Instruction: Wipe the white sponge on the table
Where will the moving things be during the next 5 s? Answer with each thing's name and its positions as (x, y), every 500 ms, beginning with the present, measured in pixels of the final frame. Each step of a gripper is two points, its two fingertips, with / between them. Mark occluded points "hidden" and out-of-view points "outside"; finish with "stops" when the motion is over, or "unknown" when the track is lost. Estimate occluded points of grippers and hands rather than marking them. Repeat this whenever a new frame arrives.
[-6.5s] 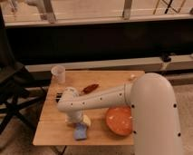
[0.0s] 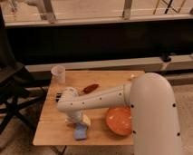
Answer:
pale blue sponge: (81, 130) (81, 130) (81, 130) (81, 130) (81, 130) (81, 130) (80, 130) (80, 131) (79, 131) (78, 132) (72, 132)
robot's right gripper: (89, 126)/(69, 126) (90, 124)/(69, 123) (90, 125)/(68, 123) (89, 127)/(68, 126) (89, 127)/(68, 127) (89, 128)/(68, 128) (86, 127)/(72, 128) (80, 128)/(78, 128) (79, 128)/(78, 128) (78, 128)/(77, 128) (71, 128)/(70, 129)

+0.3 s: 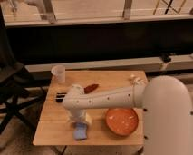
pale blue sponge: (81, 130) (81, 130) (81, 130) (81, 130) (81, 130) (80, 130) (80, 131) (79, 131) (78, 132) (75, 132) (72, 131)
robot's right gripper: (90, 125)/(69, 124) (90, 124)/(68, 122) (89, 126)/(68, 125) (89, 127)/(68, 127) (88, 128)/(67, 128) (89, 127)/(69, 127) (83, 128)/(76, 128) (79, 128)/(78, 128) (78, 128)/(77, 128) (75, 129)/(73, 129) (72, 127)/(70, 127)

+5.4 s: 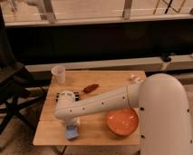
pale blue sponge: (71, 130) (74, 128) (78, 124) (79, 121) (78, 122) (78, 124) (79, 125) (82, 126) (84, 126) (80, 125) (77, 125)
robot's right gripper: (71, 126)/(70, 126) (74, 125)/(73, 125) (78, 121)/(76, 121) (79, 118)/(78, 118) (77, 120)/(76, 120) (77, 122)/(76, 122) (77, 122)/(76, 122) (87, 125)/(85, 126) (85, 123)/(83, 123) (80, 122)/(79, 122) (74, 123)/(73, 123)

